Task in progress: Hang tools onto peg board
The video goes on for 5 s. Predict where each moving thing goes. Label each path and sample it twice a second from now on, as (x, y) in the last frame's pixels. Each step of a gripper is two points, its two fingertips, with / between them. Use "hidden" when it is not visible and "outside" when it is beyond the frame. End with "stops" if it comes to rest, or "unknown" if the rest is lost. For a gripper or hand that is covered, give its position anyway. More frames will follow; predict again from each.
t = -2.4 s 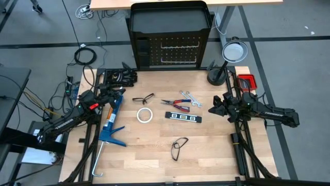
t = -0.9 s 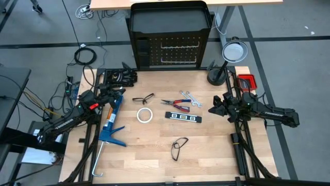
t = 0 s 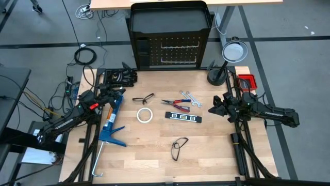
black-framed safety glasses: (143, 99) (143, 99) (143, 99) (143, 99) (143, 99) (143, 99) (143, 99) (143, 98) (145, 96) (152, 90) (166, 70)
robot's left gripper: (126, 90)/(126, 90) (124, 87)/(124, 87) (123, 86)/(123, 86) (130, 91)/(130, 91) (137, 96)/(138, 98) (140, 96)/(141, 100) (142, 99)/(144, 103) (144, 98)/(145, 101) (144, 100)/(145, 100) (153, 94)/(153, 94) (164, 74)/(164, 74)
robot's right gripper: (209, 111)/(208, 111) (210, 106)/(209, 106) (211, 95)/(211, 94) (202, 94)/(202, 94) (193, 96)/(194, 94) (189, 99)/(190, 95) stops

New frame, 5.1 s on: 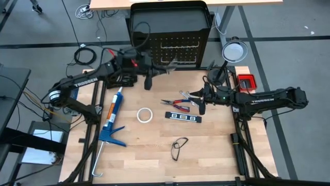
black-framed safety glasses: (169, 66) (161, 35) (152, 22) (144, 12) (144, 14) (143, 17) (143, 20) (146, 27) stops
robot's left gripper: (165, 70)/(165, 71) (158, 42)/(159, 43) (140, 19)/(140, 20) (144, 20)/(144, 21) (144, 26)/(145, 27) (144, 26)/(145, 29) (141, 24)/(143, 27) (139, 25)/(142, 28) (140, 23)/(143, 27) (157, 64)/(157, 68) (162, 89)/(161, 93)
robot's right gripper: (188, 98)/(190, 94) (189, 99)/(190, 95) (189, 99)/(191, 95) (188, 99)/(190, 95) (183, 101)/(185, 97) (183, 100)/(185, 97) (183, 101)/(185, 97) (183, 101)/(185, 97) (183, 101)/(184, 97) (182, 106)/(183, 102) (183, 129)/(182, 124)

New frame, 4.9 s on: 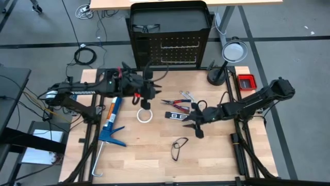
clear safety glasses: (178, 148) (178, 148) (178, 148) (178, 148) (175, 141) (175, 111) (181, 79) (187, 47) (193, 14) (190, 5) (190, 14)
robot's left gripper: (161, 86)/(161, 90) (162, 94)/(162, 98) (161, 94)/(162, 98) (161, 94)/(161, 98) (163, 97)/(163, 100) (161, 102)/(161, 105) (157, 99)/(158, 101) (155, 95)/(156, 97) (153, 86)/(154, 89) stops
robot's right gripper: (183, 126)/(183, 121) (180, 140)/(179, 135) (180, 141)/(179, 136) (181, 139)/(180, 137) (179, 131)/(179, 131) (187, 103)/(187, 103) (193, 66)/(193, 66) (199, 31)/(200, 31) (206, 14)/(207, 14) (202, 7)/(203, 7) (201, 15)/(202, 15)

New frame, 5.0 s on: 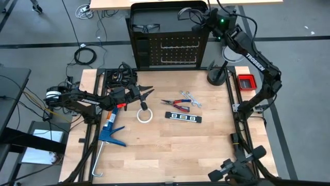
clear safety glasses: (190, 14) (190, 20) (190, 25) stops
red and blue pliers: (178, 104) (178, 104) (178, 104) (178, 104) (178, 104) (178, 104) (178, 104) (177, 104) (176, 101) (174, 93) (170, 77)
robot's left gripper: (153, 87)/(154, 89) (153, 87)/(154, 89) (153, 87)/(154, 89) (153, 87)/(154, 90) (156, 94)/(157, 97) stops
robot's right gripper: (201, 15)/(202, 15) (201, 18)/(202, 17) (200, 19)/(203, 17) (198, 21)/(201, 17) (186, 65)/(187, 61) (182, 98)/(183, 94) (179, 112)/(180, 105) (180, 111)/(182, 105) (182, 110)/(183, 108) (181, 102)/(181, 99) (179, 83)/(179, 81)

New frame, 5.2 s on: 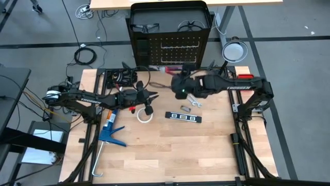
red and blue pliers: (169, 71) (170, 36) (168, 18) (171, 15) (171, 17) (173, 26) (172, 26) stops
robot's right gripper: (177, 76)/(178, 74) (176, 48)/(178, 45) (171, 31)/(173, 29) (175, 29)/(178, 27) (175, 31)/(178, 29) (176, 32)/(178, 30) (174, 31)/(176, 29) (173, 31)/(176, 29) (171, 34)/(174, 31) (170, 36)/(174, 32) (172, 40)/(177, 33)

